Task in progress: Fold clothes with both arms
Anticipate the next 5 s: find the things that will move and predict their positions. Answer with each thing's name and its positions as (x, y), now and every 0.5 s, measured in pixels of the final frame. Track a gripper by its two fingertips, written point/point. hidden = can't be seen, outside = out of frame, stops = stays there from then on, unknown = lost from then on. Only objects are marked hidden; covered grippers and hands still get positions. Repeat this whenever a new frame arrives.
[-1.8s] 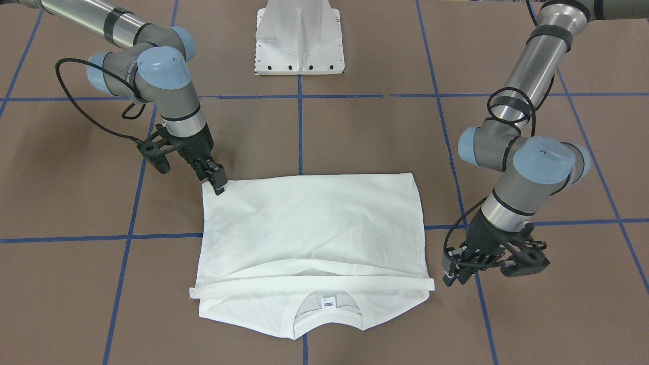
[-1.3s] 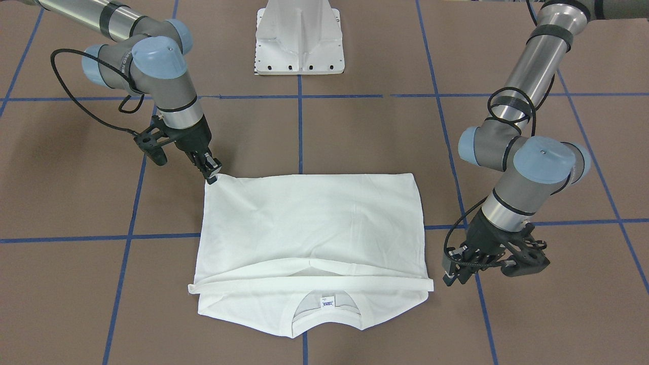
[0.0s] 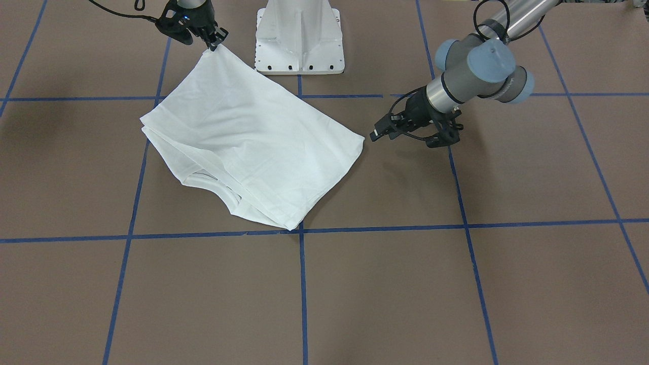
white T-shirt: (250, 145) (250, 144) (251, 144) (252, 145) (266, 160) (278, 182) (289, 204) stops
robot's left gripper: (388, 140)/(372, 141) (368, 128)/(350, 130) (361, 137)/(346, 139) (358, 147)/(357, 147) (369, 181)/(368, 181) (365, 256)/(364, 256) (364, 290)/(361, 291) (373, 285)/(357, 288) (377, 282)/(360, 285) stops
robot's right gripper: (213, 50)/(213, 49) (214, 47)/(213, 47) (214, 46)/(214, 46) (214, 46)/(214, 46) (223, 48)/(207, 40) (229, 60)/(203, 46) (235, 81)/(210, 67) (242, 108)/(218, 95) (249, 124)/(227, 110) stops

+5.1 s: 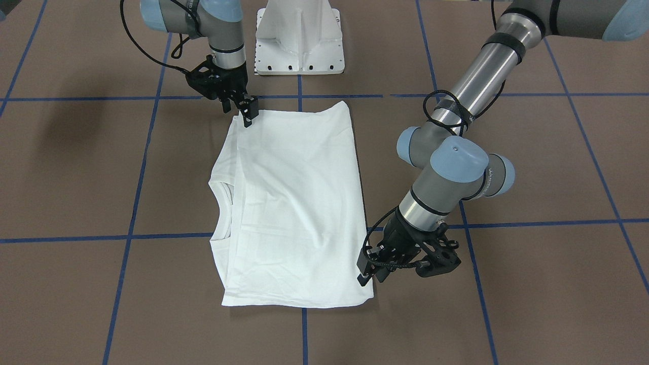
robot's left gripper: (378, 281)/(361, 284) (377, 280)/(360, 283) (377, 278)/(359, 281) (376, 277)/(359, 280) (374, 276)/(357, 279) (374, 273)/(357, 276) (369, 211)/(355, 212) (373, 155)/(359, 156) (358, 127)/(344, 129) (350, 116)/(337, 118) (347, 112)/(340, 113)
robot's right gripper: (247, 126)/(228, 113) (247, 125)/(230, 113) (246, 124)/(231, 114) (246, 125)/(231, 115) (242, 123)/(235, 118) (242, 119)/(241, 118) (243, 114)/(242, 113) stops

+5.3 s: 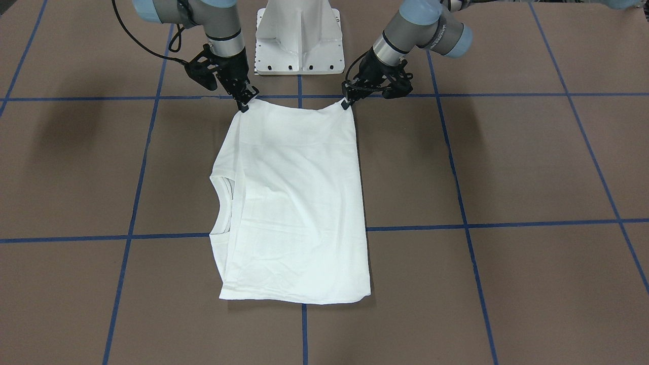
white T-shirt: (291, 203) (298, 181) (302, 159) (299, 135) (300, 139) (303, 158) (305, 173) (307, 179) stops
robot's left gripper: (344, 109)/(343, 109) (343, 73)/(343, 73) (337, 42)/(337, 42) (337, 31)/(336, 31) (339, 47)/(338, 47) (343, 120)/(343, 120) (367, 169)/(366, 169) (388, 199)/(380, 202) (433, 223)/(416, 225) (517, 228)/(496, 223) (642, 222)/(616, 213)
robot's right gripper: (244, 111)/(243, 110) (235, 99)/(234, 98) (236, 65)/(234, 65) (240, 38)/(239, 37) (235, 61)/(234, 60) (242, 128)/(241, 127) (257, 178)/(256, 177) (253, 207)/(243, 199) (202, 235)/(172, 217) (111, 244)/(74, 233) outside

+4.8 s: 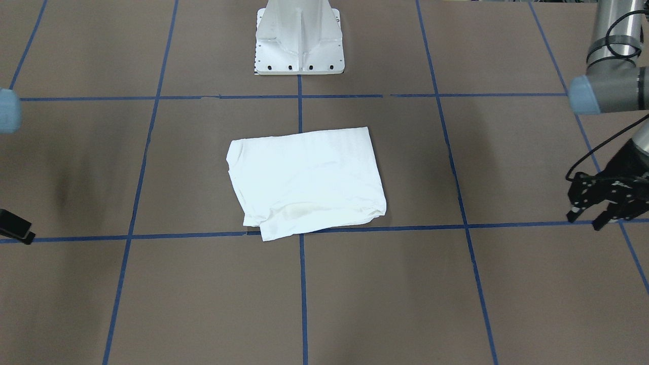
robot's left gripper: (590, 227)/(566, 220) outside outside outside outside outside outside outside stops
robot's right gripper: (35, 240)/outside outside outside outside outside outside outside outside stops

